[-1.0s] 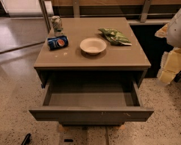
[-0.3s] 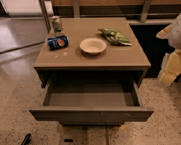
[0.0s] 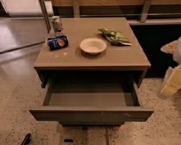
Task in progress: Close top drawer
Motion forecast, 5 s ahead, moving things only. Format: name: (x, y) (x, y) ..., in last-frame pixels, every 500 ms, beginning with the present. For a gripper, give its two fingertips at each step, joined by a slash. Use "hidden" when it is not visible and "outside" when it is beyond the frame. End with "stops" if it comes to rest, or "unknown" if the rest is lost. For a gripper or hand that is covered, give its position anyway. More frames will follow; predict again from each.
gray wooden drawer: (91, 98) (91, 98) (91, 98) (91, 98) (91, 98) (91, 98) (91, 97) (91, 94) (92, 91) (92, 86) (92, 82)
robot gripper with yellow fingers: (161, 50)/(161, 97) (162, 77)/(153, 118) (158, 91)/(146, 120) (152, 98)/(146, 111) (149, 103)/(149, 105) (148, 109)/(148, 111) (146, 112)/(146, 114) (143, 113)/(142, 114) (137, 110)/(137, 112) (130, 105)/(130, 107) (125, 101)/(125, 102)

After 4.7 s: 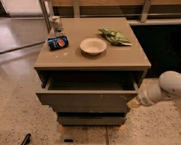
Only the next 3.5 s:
gray wooden drawer: (92, 85) (92, 81) (92, 77) stops
robot gripper with yellow fingers: (127, 103)/(127, 105) (123, 99)/(123, 101) (119, 95)/(120, 97) (117, 95)/(118, 96) (124, 99)/(124, 100) (127, 101)/(128, 102) (131, 103)/(131, 104) (133, 104)/(134, 105)

